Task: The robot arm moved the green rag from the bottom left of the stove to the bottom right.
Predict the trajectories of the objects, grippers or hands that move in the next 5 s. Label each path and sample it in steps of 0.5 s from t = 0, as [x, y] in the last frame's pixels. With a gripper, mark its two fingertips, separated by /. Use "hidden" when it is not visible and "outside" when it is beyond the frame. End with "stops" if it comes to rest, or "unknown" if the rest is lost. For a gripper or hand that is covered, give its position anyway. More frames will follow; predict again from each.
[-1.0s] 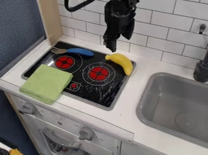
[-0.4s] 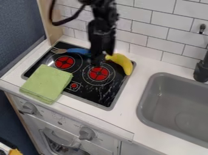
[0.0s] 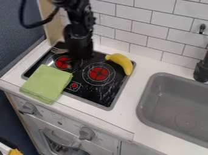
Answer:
green rag: [46, 83] [46, 83] [46, 83] [46, 84] [47, 82] [51, 76] [62, 69] [75, 70] [89, 76] [101, 82] [103, 84]
black robot gripper: [75, 70]/[88, 59] [60, 80]/[72, 67] [51, 87]/[62, 72] [50, 90]/[60, 77] [52, 88]/[61, 76] [56, 82]/[64, 70] [67, 75]/[75, 64] [80, 77]/[89, 66] [94, 84]/[104, 73] [105, 89]/[117, 77] [106, 82]/[119, 68]

